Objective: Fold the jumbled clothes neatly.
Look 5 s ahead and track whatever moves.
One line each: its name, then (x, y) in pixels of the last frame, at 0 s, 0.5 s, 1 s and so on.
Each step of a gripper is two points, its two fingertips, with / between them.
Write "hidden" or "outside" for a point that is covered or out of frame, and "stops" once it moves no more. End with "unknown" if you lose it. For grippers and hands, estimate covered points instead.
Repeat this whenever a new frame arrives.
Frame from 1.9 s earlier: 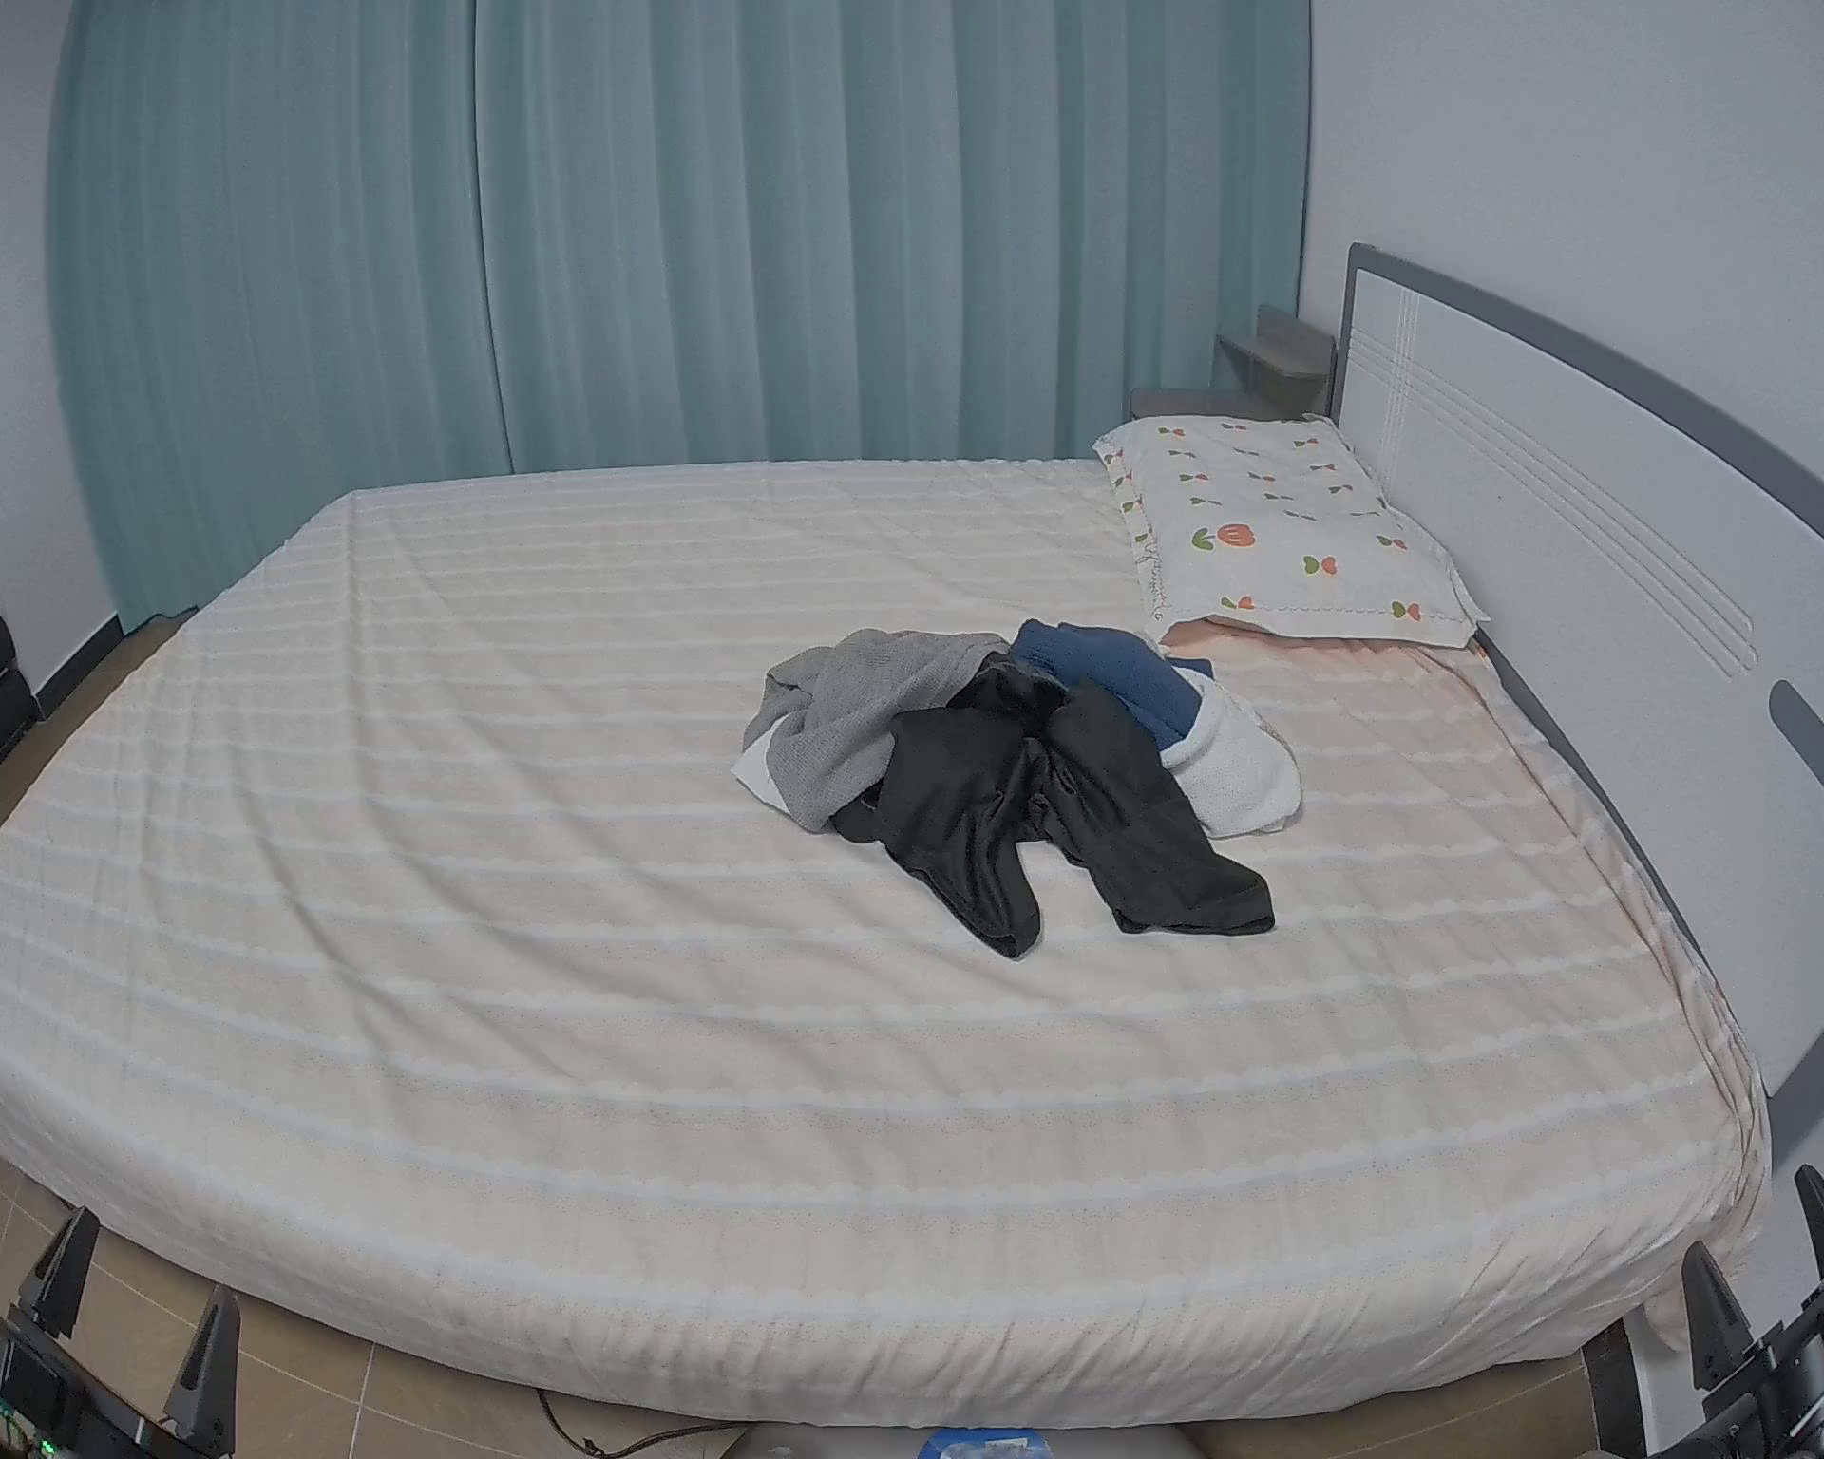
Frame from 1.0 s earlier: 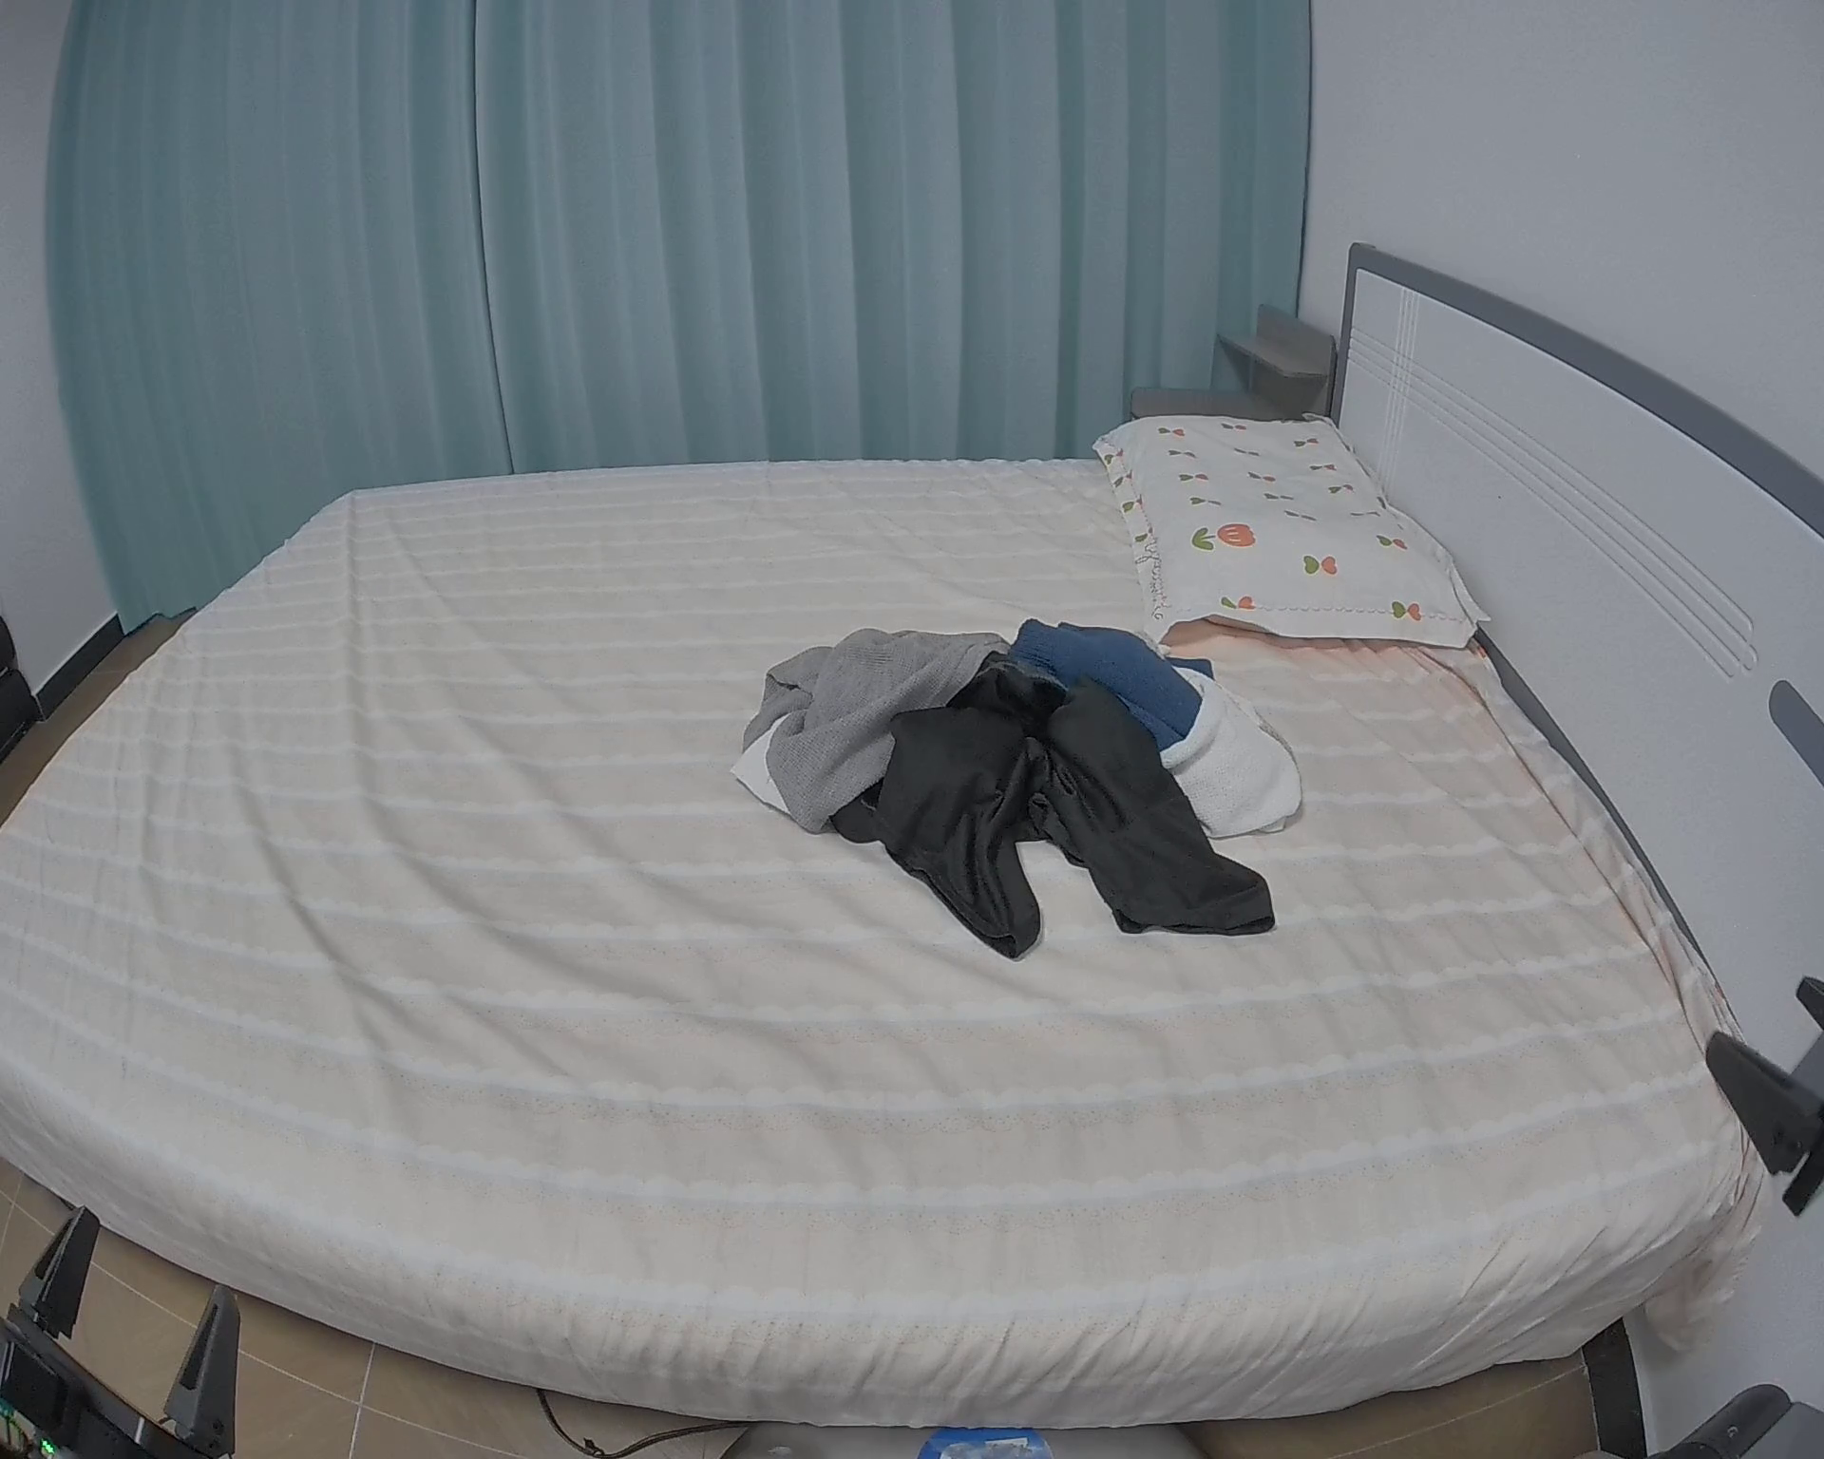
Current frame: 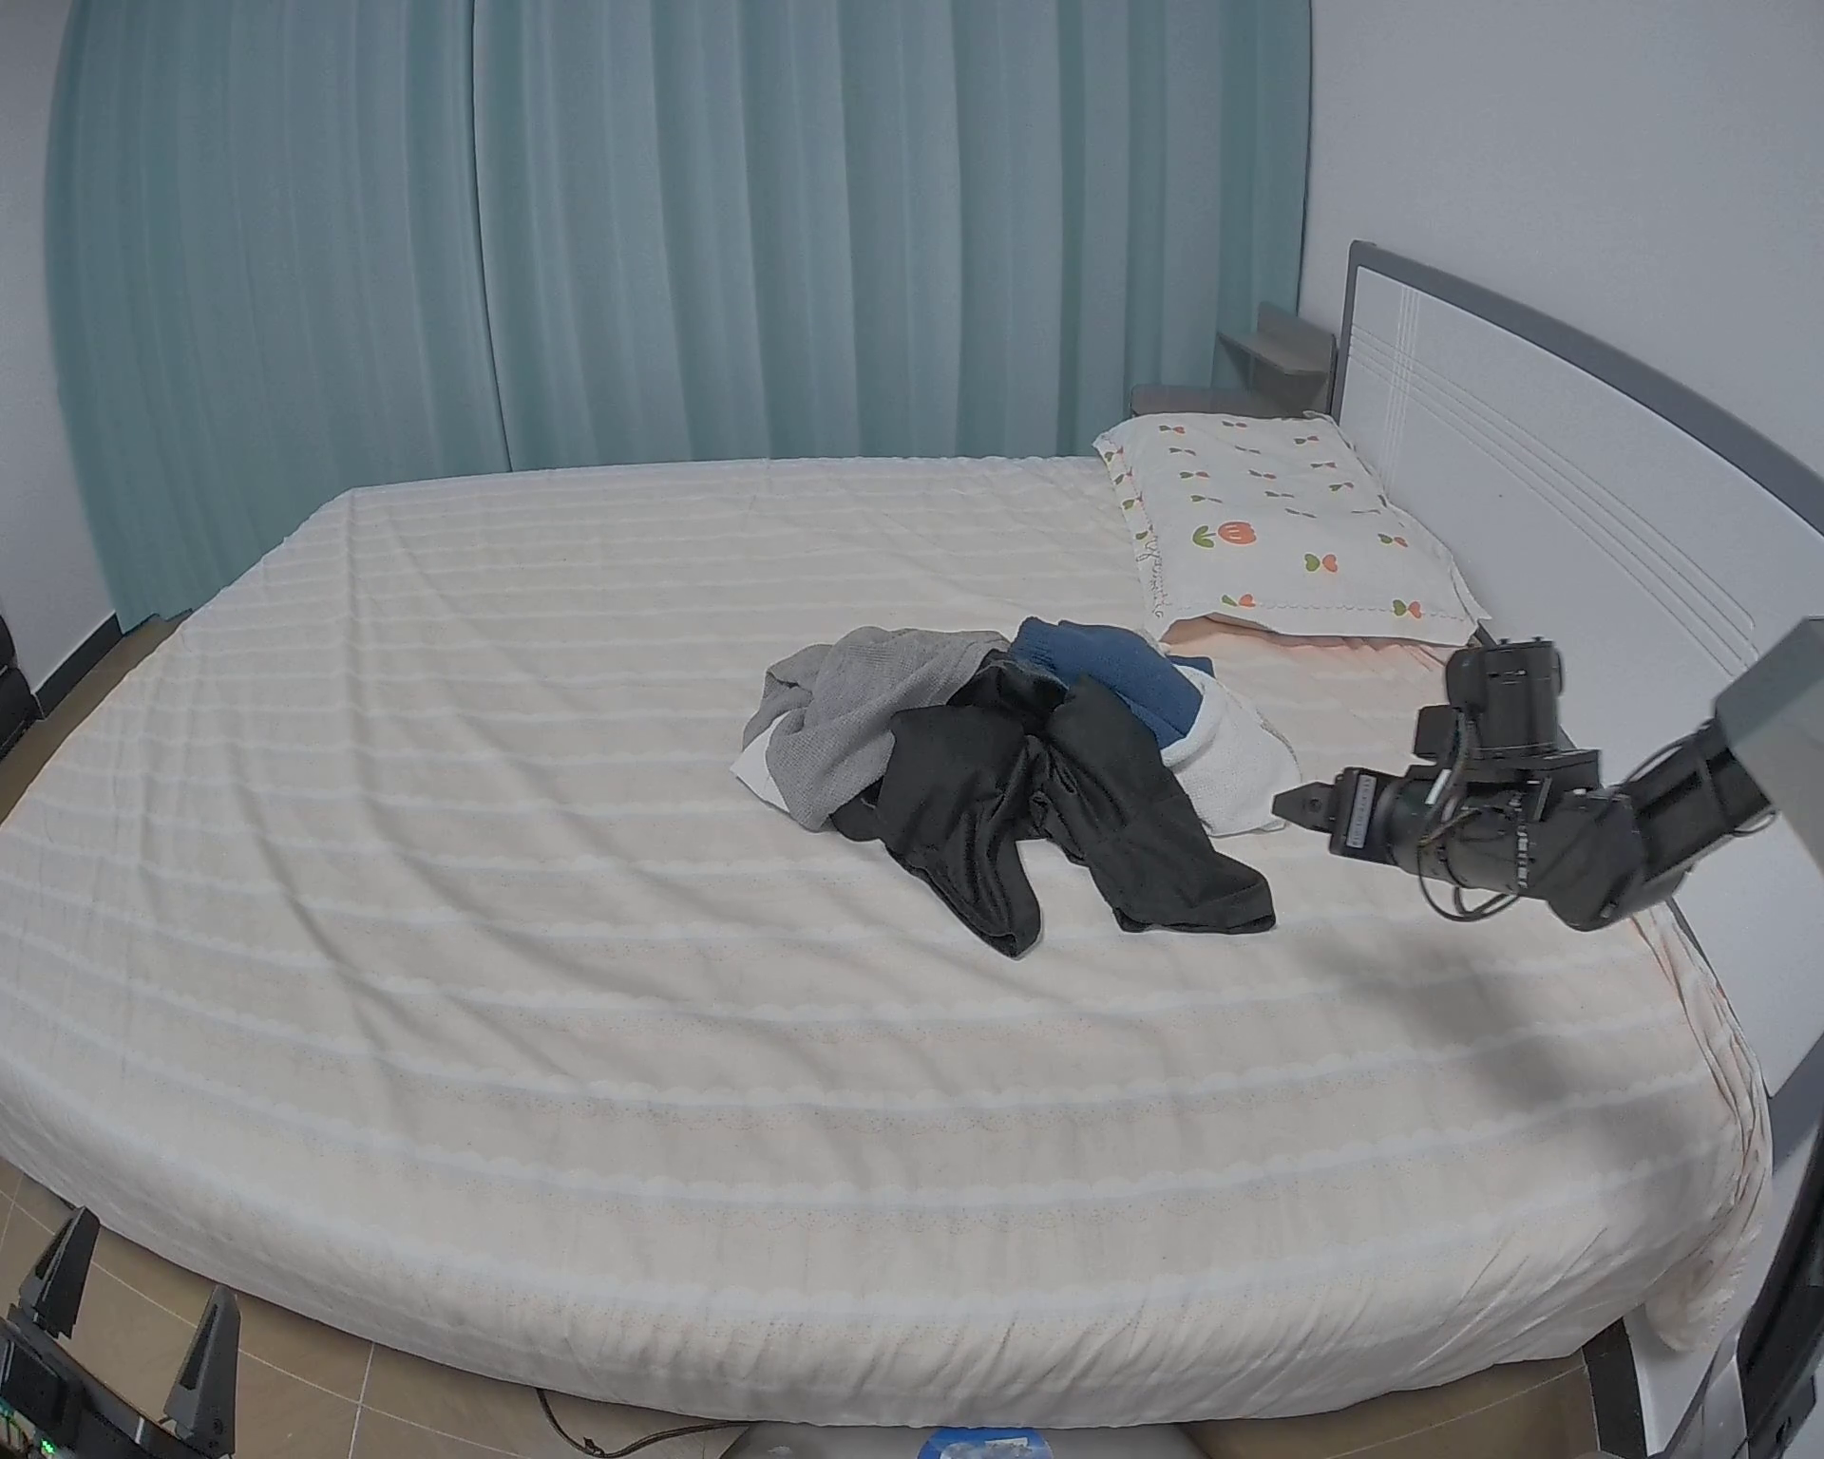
black T-shirt: (1046, 809) (1046, 809) (1046, 809) (1044, 807) (1036, 818) (1088, 834) (1134, 835) (1150, 804) (1152, 789) (1142, 785) (1161, 772)
robot's left gripper: (94, 1215)/(225, 1292) (94, 1215)/(225, 1292) (94, 1215)/(225, 1292) (94, 1215)/(225, 1292) (95, 1215)/(226, 1293) (91, 1213)/(222, 1290) outside/(88, 1095) (267, 956)/(401, 1005) (650, 954)/(813, 972) (875, 964)/(1034, 963) (933, 962)/(1082, 957)
robot's right gripper: (1275, 793)/(1384, 818) (1174, 863)/(1273, 890) (1204, 895)/(1220, 899) (1225, 891)/(1232, 893) (1233, 849)/(1240, 853) (1275, 693)/(1281, 698) (1312, 608)/(1318, 614) (1344, 520)/(1350, 528) (1322, 488)/(1329, 496) (1290, 486)/(1296, 493) (1317, 408)/(1323, 417)

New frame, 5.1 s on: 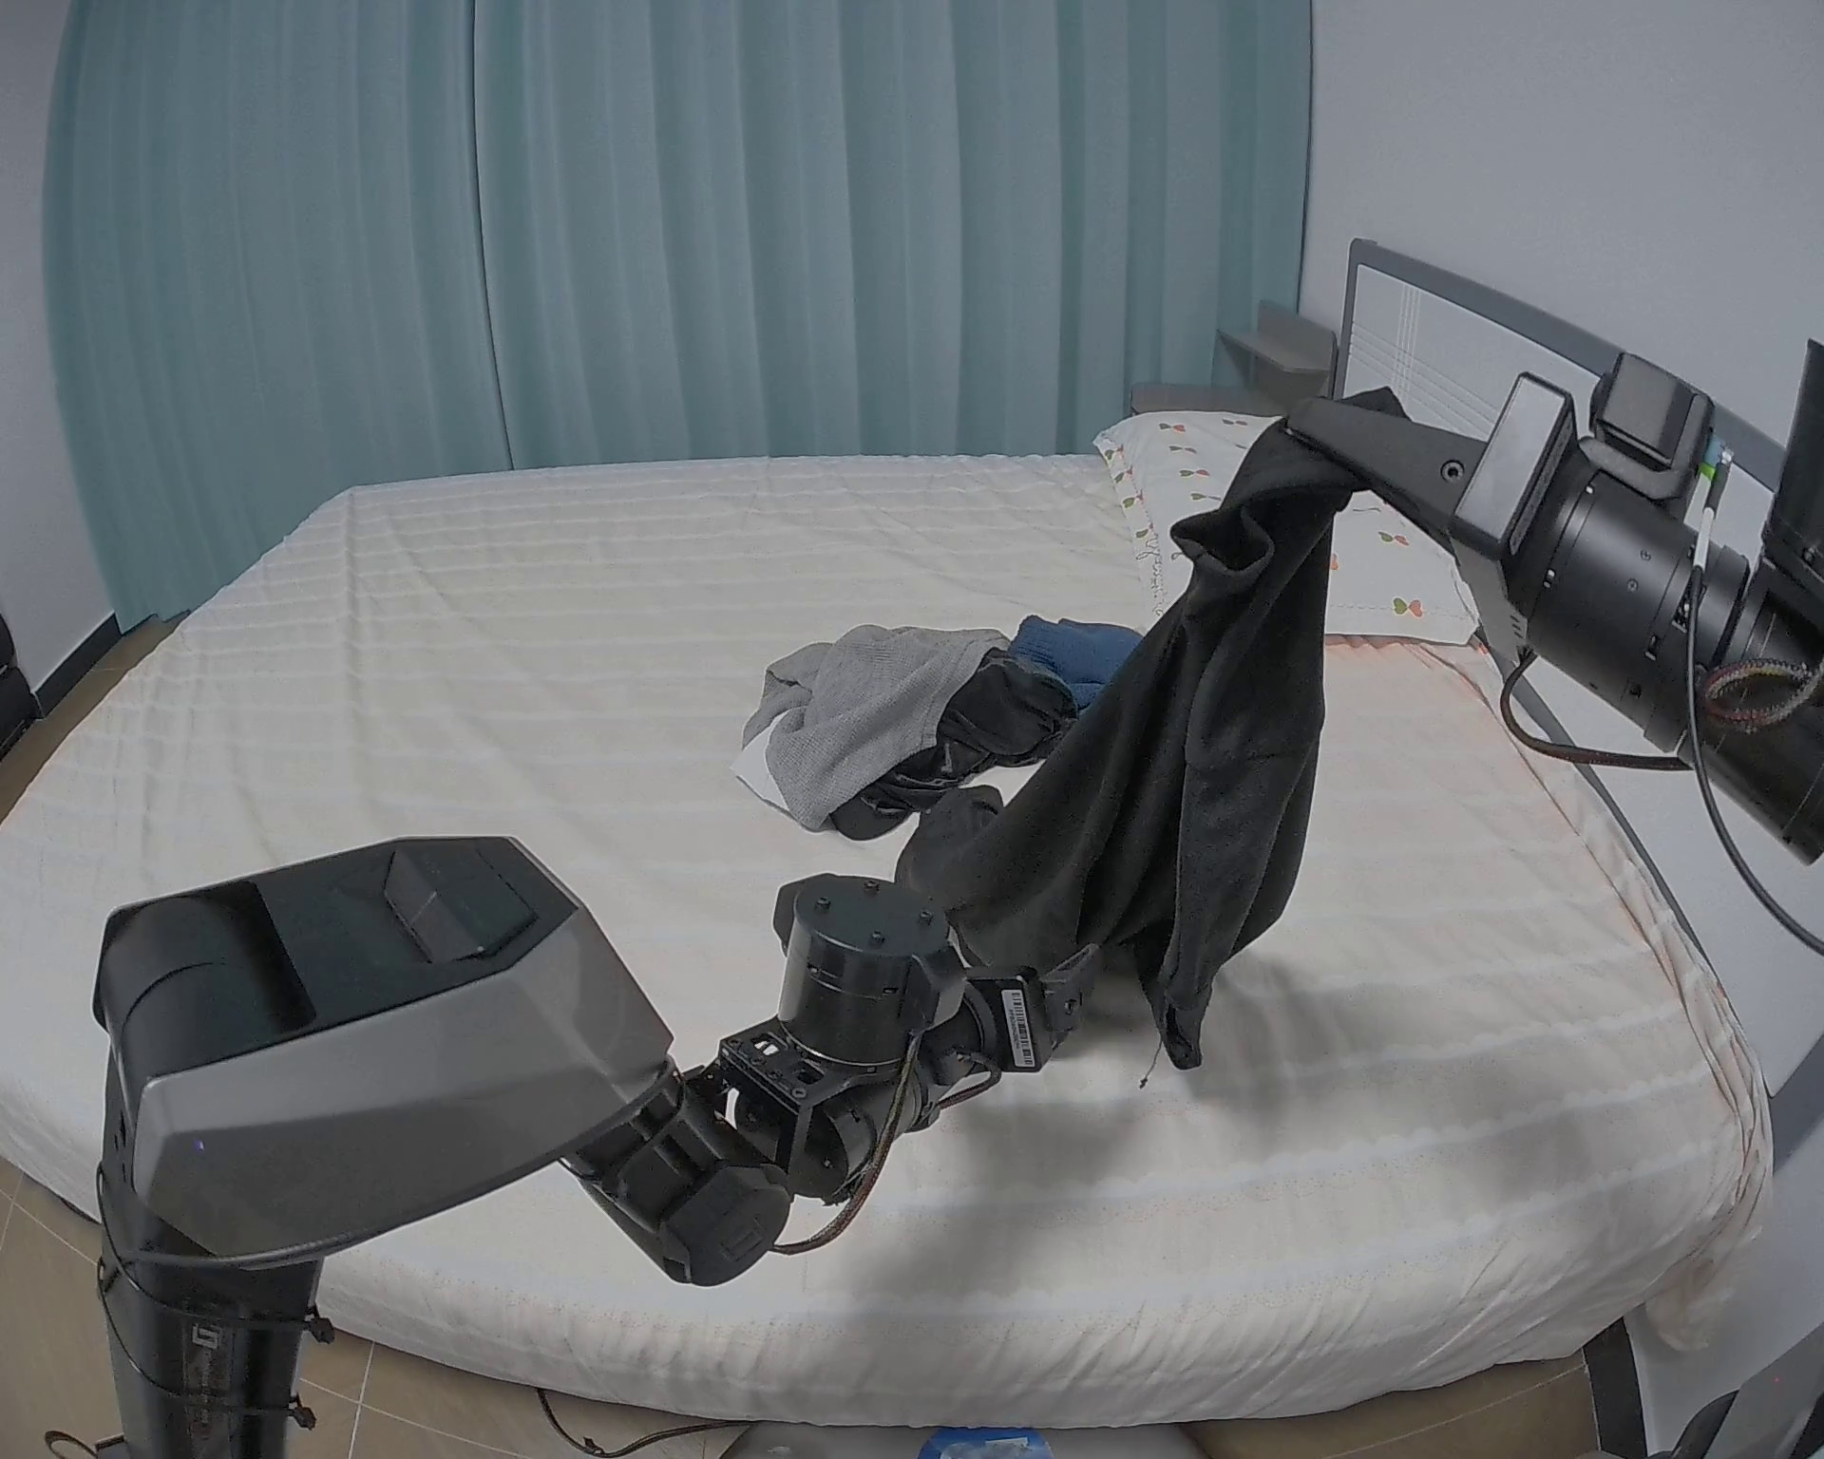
black T-shirt: (1166, 769) (1177, 767) (1177, 779) (1166, 804) (1108, 877) (1049, 960) (1006, 1017) (998, 997) (1021, 990) (1047, 982) (1070, 980)
robot's left gripper: (936, 961)/(1084, 955) (924, 993)/(1059, 963) (921, 977)/(1045, 945) (921, 989)/(929, 986) (760, 741)/(768, 736) (757, 879)/(765, 872) (790, 1045)/(798, 1040) (793, 1045)/(802, 1040) (776, 1014)/(784, 1008) (755, 982)/(762, 975) (722, 960)/(730, 954)
robot's right gripper: (1322, 385)/(1327, 395) (1341, 339)/(1346, 350) (1345, 340)/(1350, 351) (1348, 411)/(1354, 420) (1324, 353)/(1330, 362) (1234, 728)/(1239, 735) (1187, 854)/(1193, 861) (1185, 874)/(1191, 880) (1201, 875)/(1207, 880) (1223, 815)/(1229, 820) (1228, 807)/(1235, 813)

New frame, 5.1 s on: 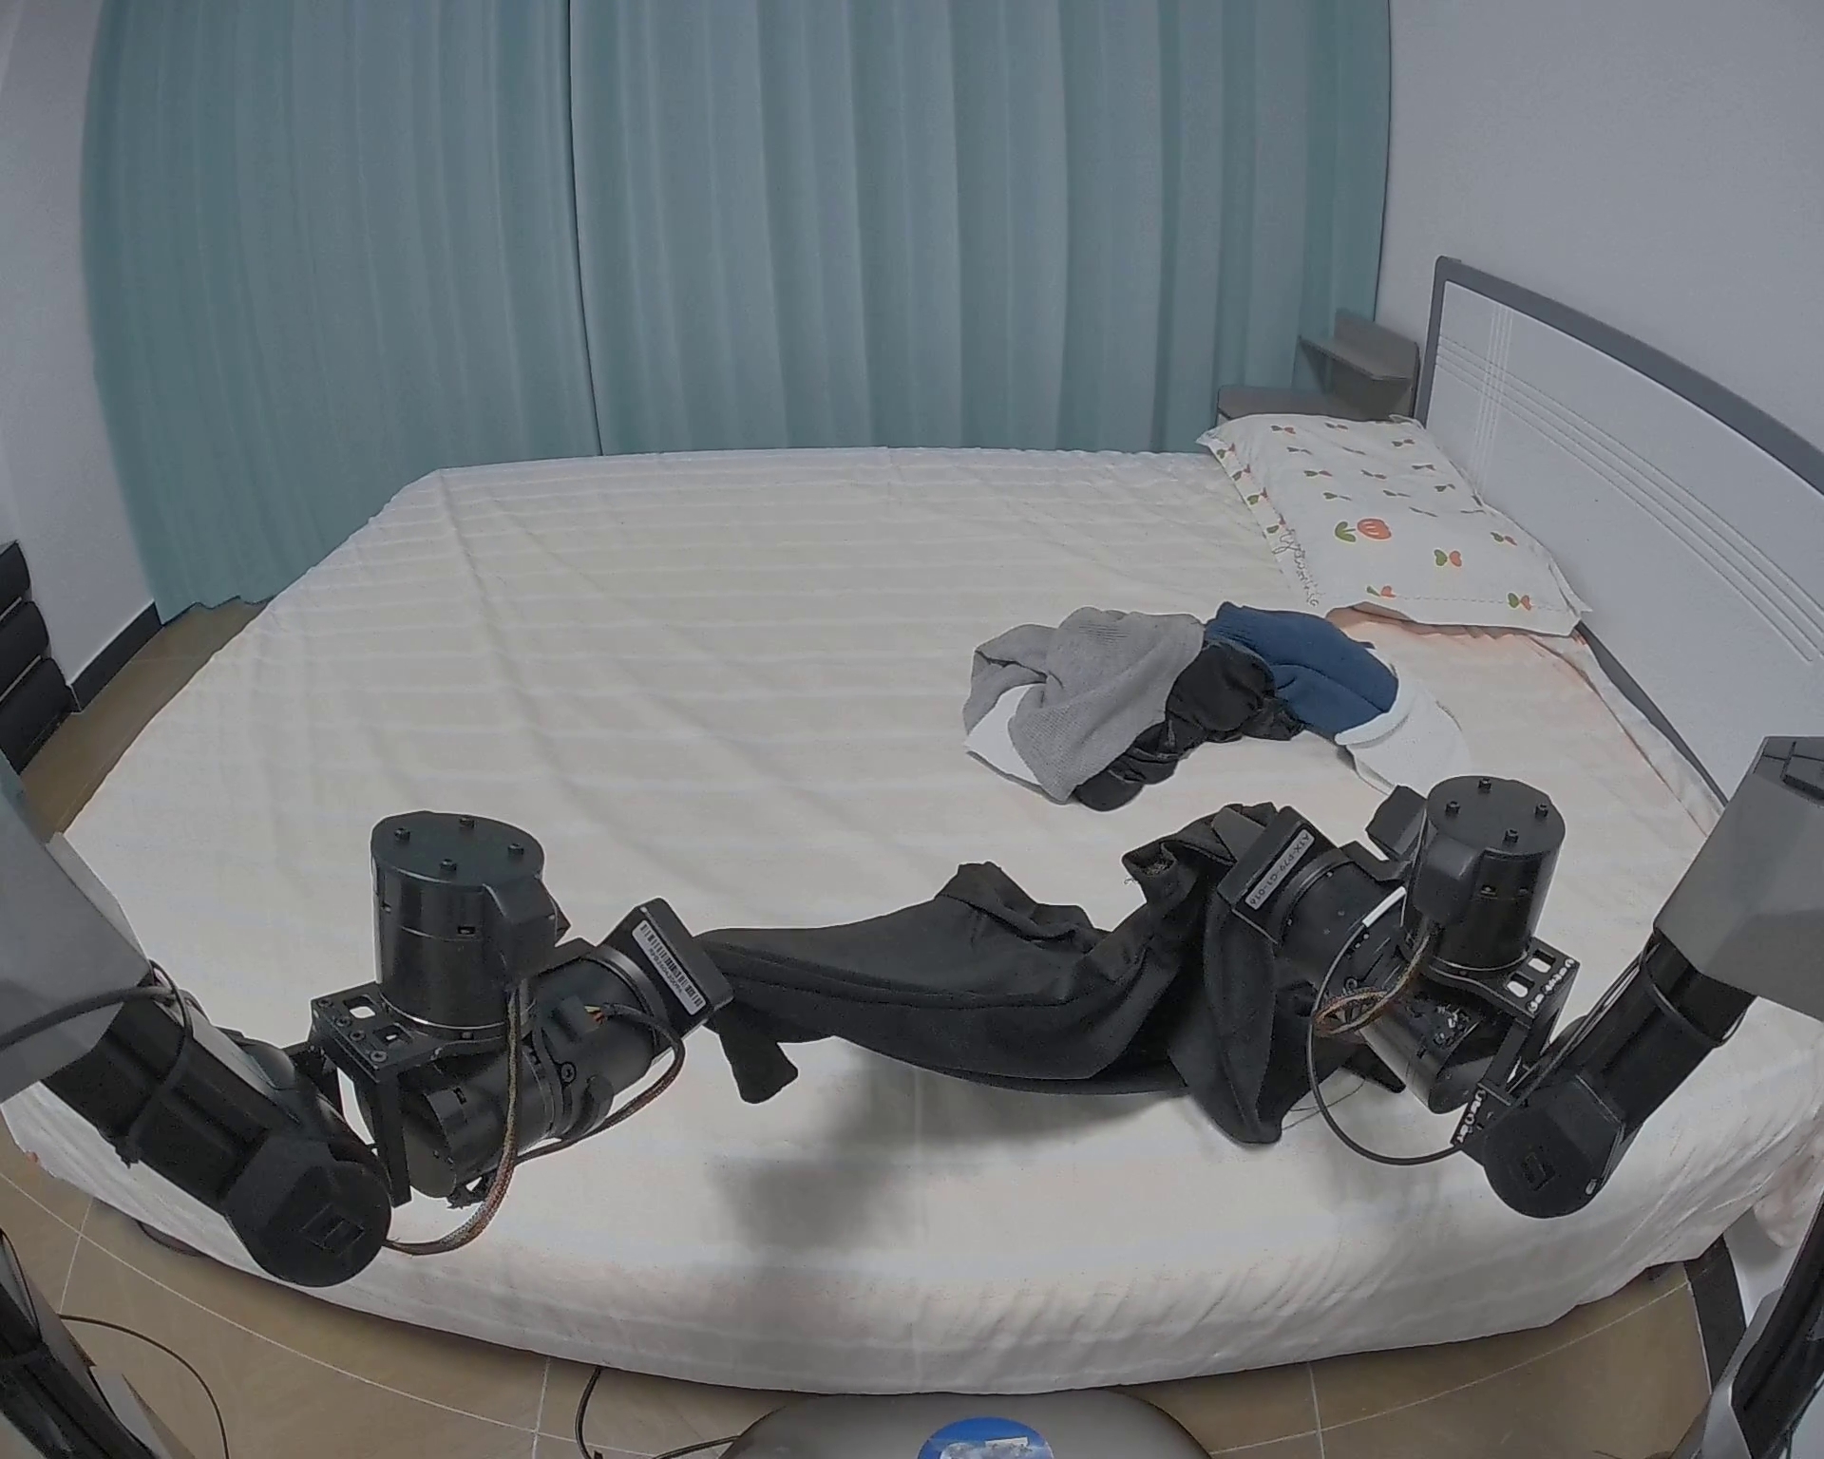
black T-shirt: (1075, 980) (1100, 986) (1102, 991) (1111, 1000) (1111, 999) (1094, 983) (1057, 729) (1081, 781) (1081, 862) (1047, 986) (1020, 1088)
robot's left gripper: (721, 960)/(728, 953) (718, 965)/(725, 959) (711, 963)/(719, 957) (702, 961)/(710, 955) (696, 1014)/(703, 1008) (609, 990)/(617, 985) (471, 675)/(479, 665) (532, 543)/(540, 532) (685, 649)/(692, 641) (766, 792)/(773, 787) (780, 882)/(786, 877)
robot's right gripper: (1230, 804)/(1236, 810) (1231, 789)/(1236, 795) (1228, 779)/(1233, 786) (1237, 777)/(1243, 783) (1291, 812)/(1297, 818) (1436, 748)/(1441, 754) (1688, 188)/(1692, 202) (1566, 164)/(1572, 175) (1391, 318)/(1398, 326) (1261, 594)/(1268, 600) (1231, 759)/(1238, 763)

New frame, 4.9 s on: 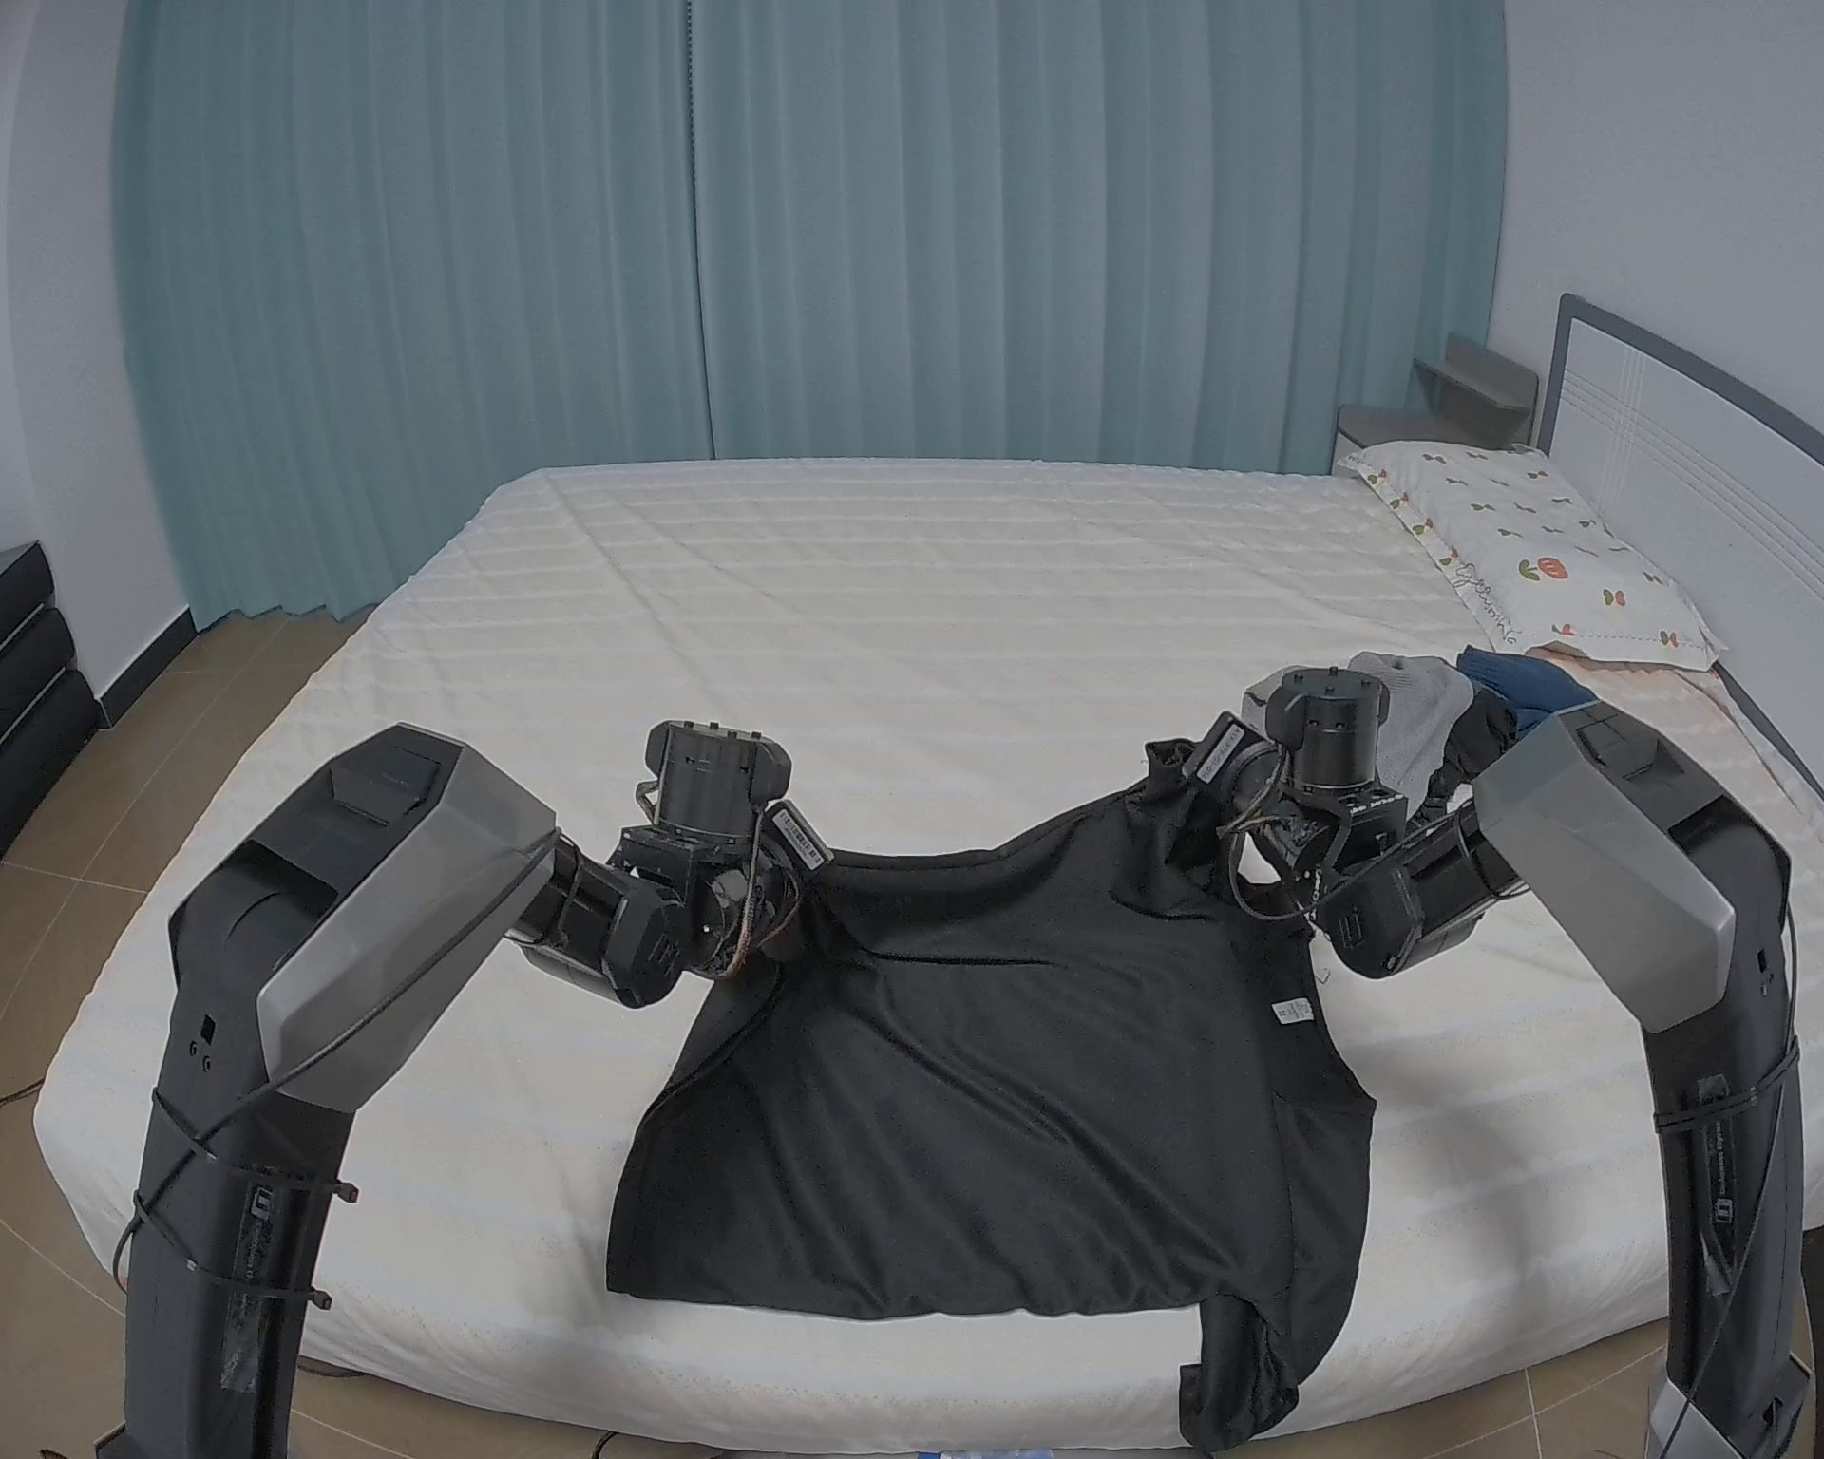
black T-shirt: (1020, 1086) (1018, 1095) (1015, 1089) (1012, 1089) (1006, 1077) (1001, 1037) (968, 1029) (906, 1040) (892, 1045) stops
robot's left gripper: (778, 867)/(784, 862) (730, 943)/(820, 872) (666, 926)/(756, 841) (645, 988)/(742, 903) (666, 1099)/(769, 1010) (683, 1164)/(777, 1069) (693, 1160)/(786, 1062) (657, 1138)/(752, 1044) (494, 1104)/(591, 1027) (484, 1157)/(583, 1091) (494, 1172)/(591, 1113)
robot's right gripper: (1232, 736)/(1238, 741) (1187, 783)/(1279, 841) (1281, 741)/(1366, 811) (1289, 826)/(1366, 906) (1287, 929)/(1361, 999) (1268, 986)/(1344, 1052) (1260, 998)/(1336, 1063) (1253, 1011)/(1330, 1074) (1226, 1037)/(1307, 1099) (1217, 1055)/(1300, 1114) (1213, 1060)/(1297, 1117)

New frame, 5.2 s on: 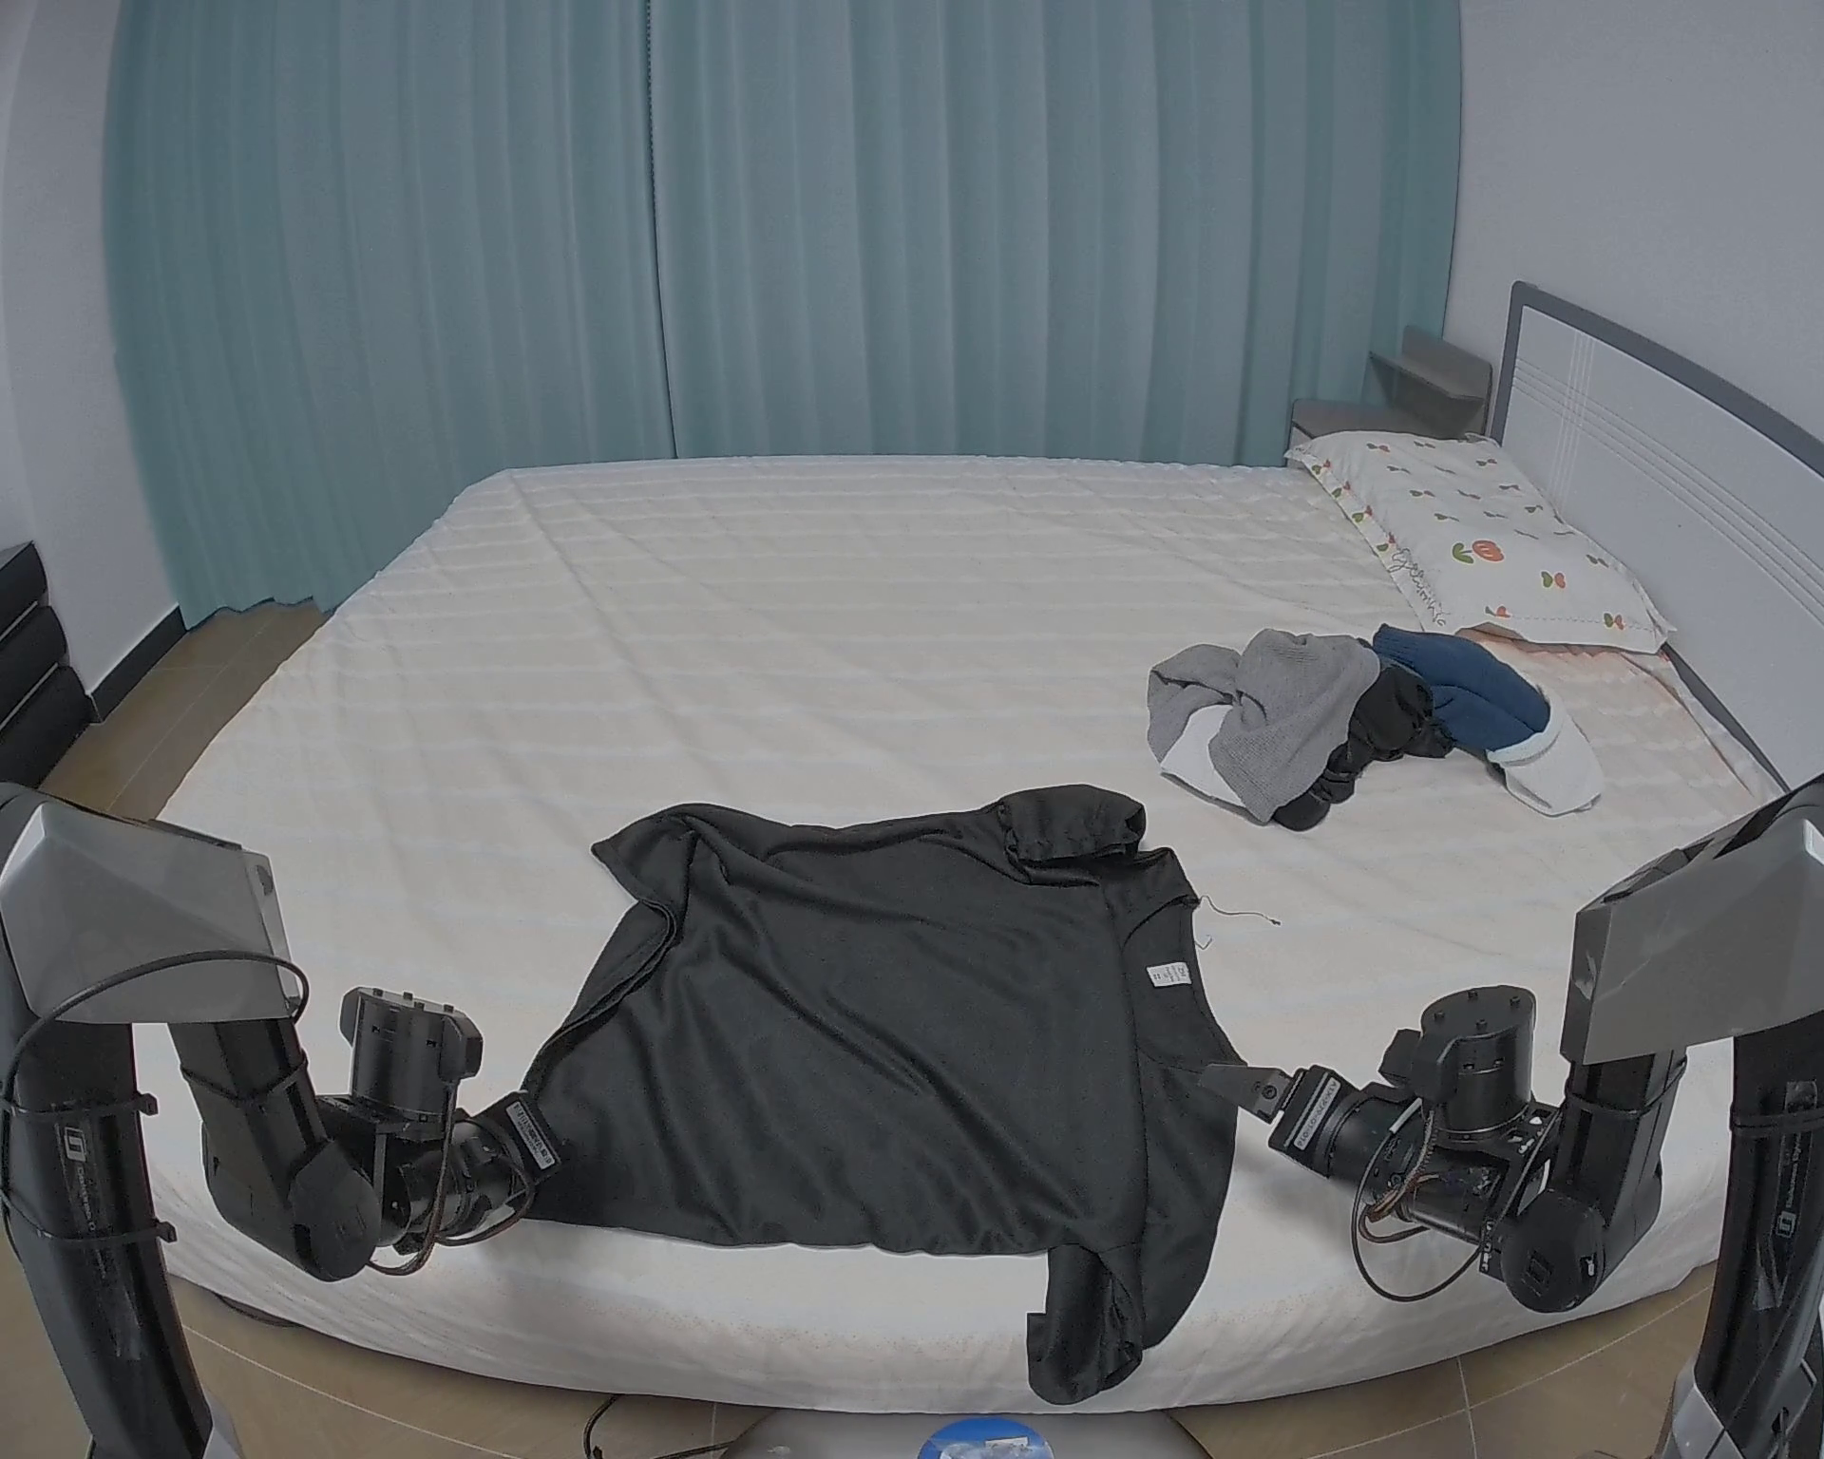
black T-shirt: (892, 1046) (879, 1051) (869, 1055) (867, 1056) (865, 1056) (869, 1061) (899, 1081) (929, 1102) stops
robot's left gripper: (521, 1161)/(555, 1140) (476, 1182)/(482, 1179) (432, 1208)/(439, 1206) (404, 1213)/(436, 1206) (382, 1168)/(495, 1131) (383, 1145)/(489, 1097) (387, 1144)/(492, 1093) (400, 1119)/(493, 1052) (437, 1045)/(517, 960) (528, 920)/(607, 838) (605, 898)/(681, 822)

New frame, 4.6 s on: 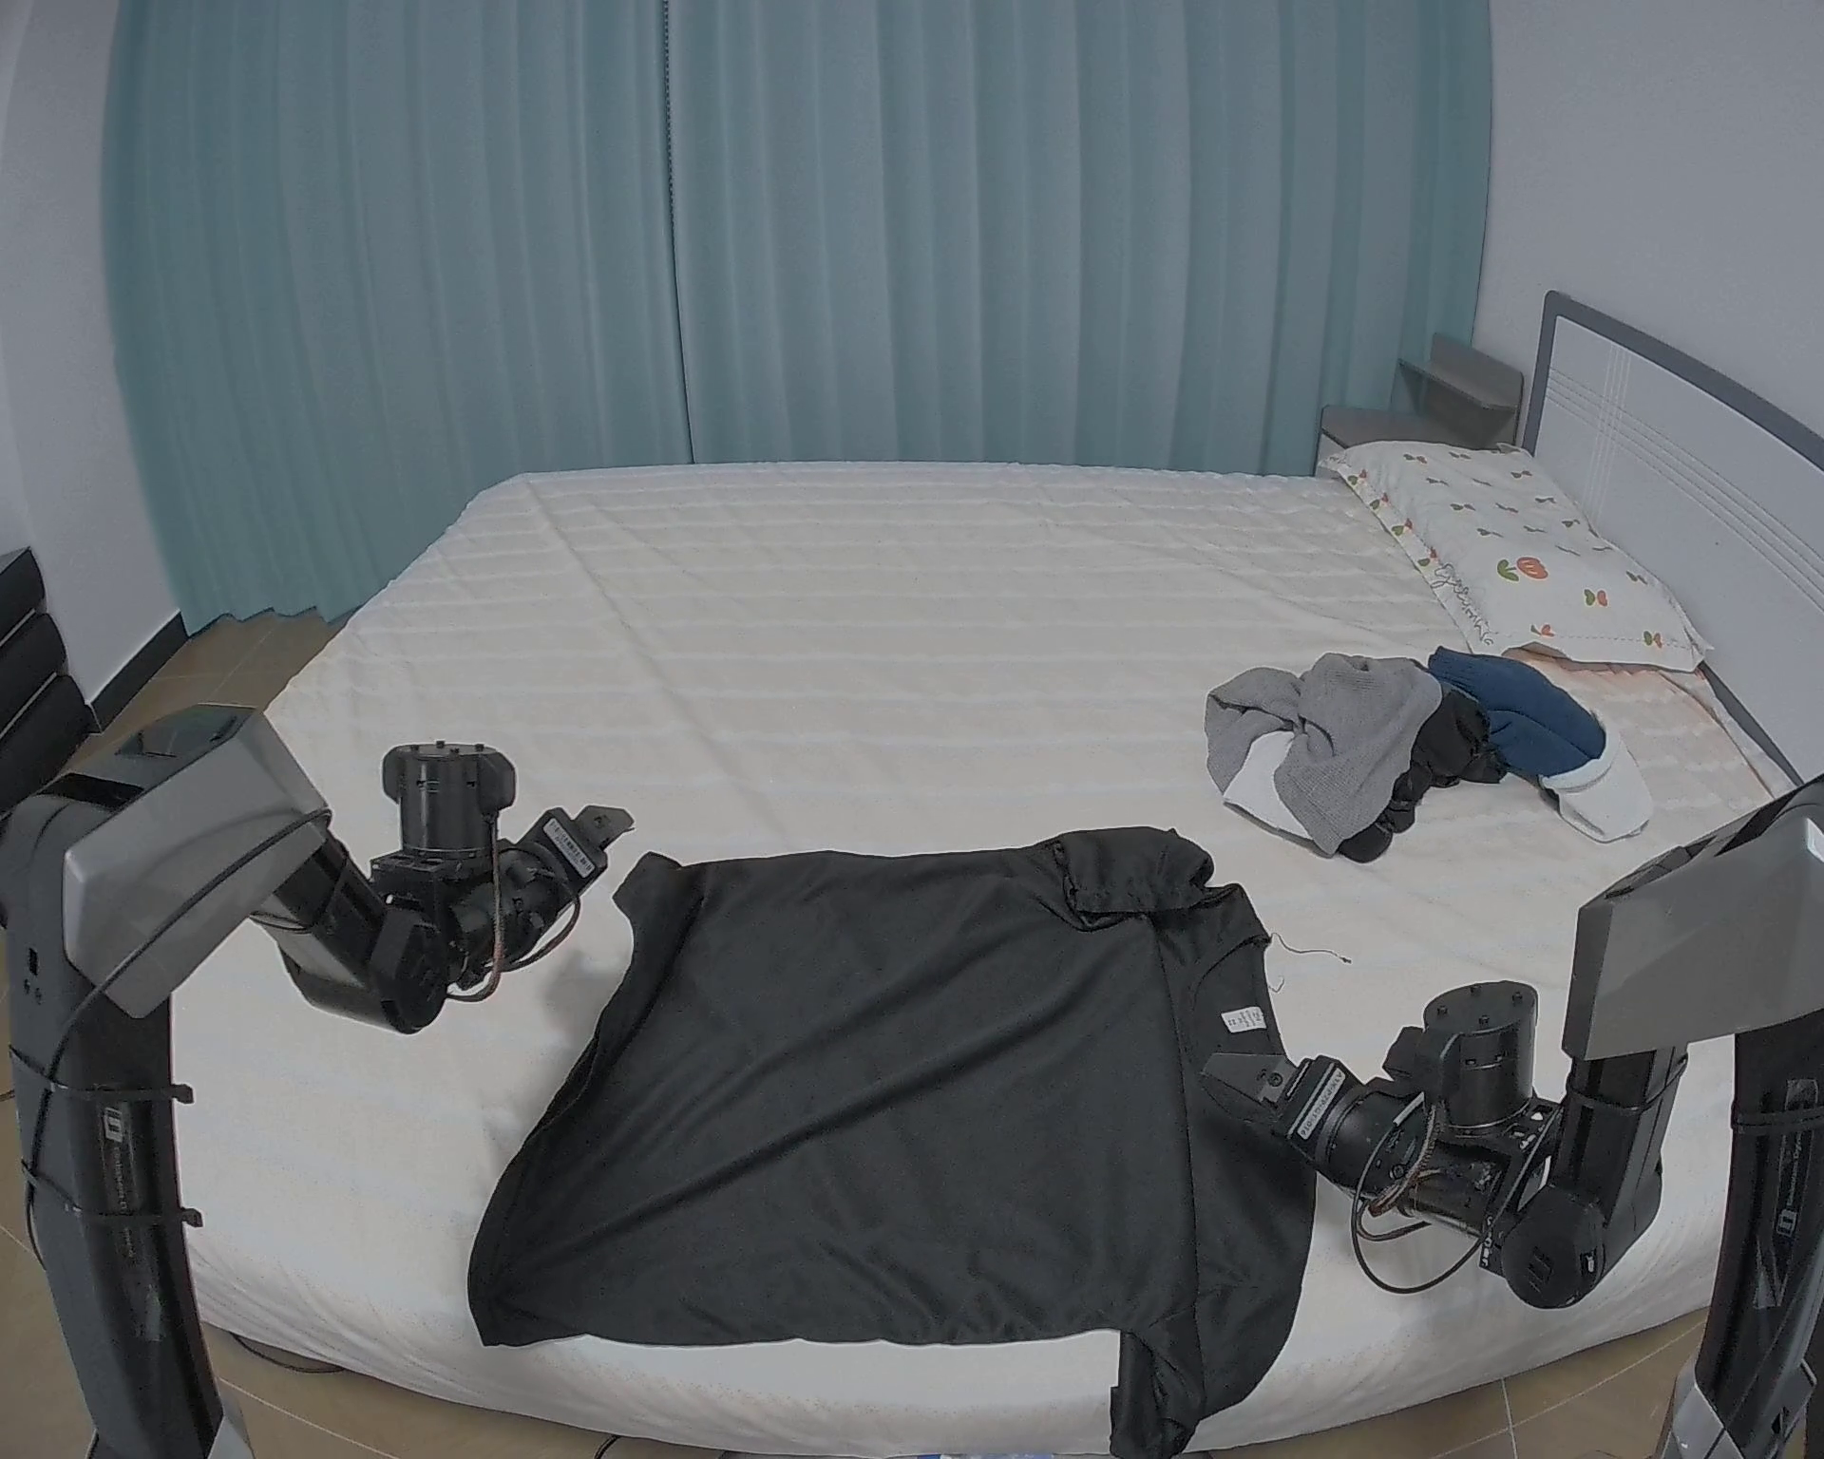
robot's left gripper: (552, 903)/(630, 823) (609, 905)/(685, 828) (612, 920)/(687, 845) (628, 877)/(633, 872) (590, 839)/(594, 835) (569, 830)/(573, 826) (535, 866)/(599, 792) (536, 888)/(588, 797) (532, 907)/(582, 812) stops
robot's right gripper: (1218, 1050)/(1294, 1117) (1219, 1049)/(1295, 1116) (1216, 1055)/(1293, 1122) (1214, 1056)/(1291, 1122) (1213, 1052)/(1290, 1118) (1218, 1045)/(1293, 1113) (1222, 1006)/(1295, 1077) (1171, 973)/(1255, 1043) (1097, 868)/(1190, 932) (1076, 791)/(1163, 856) (1120, 721)/(1200, 780)

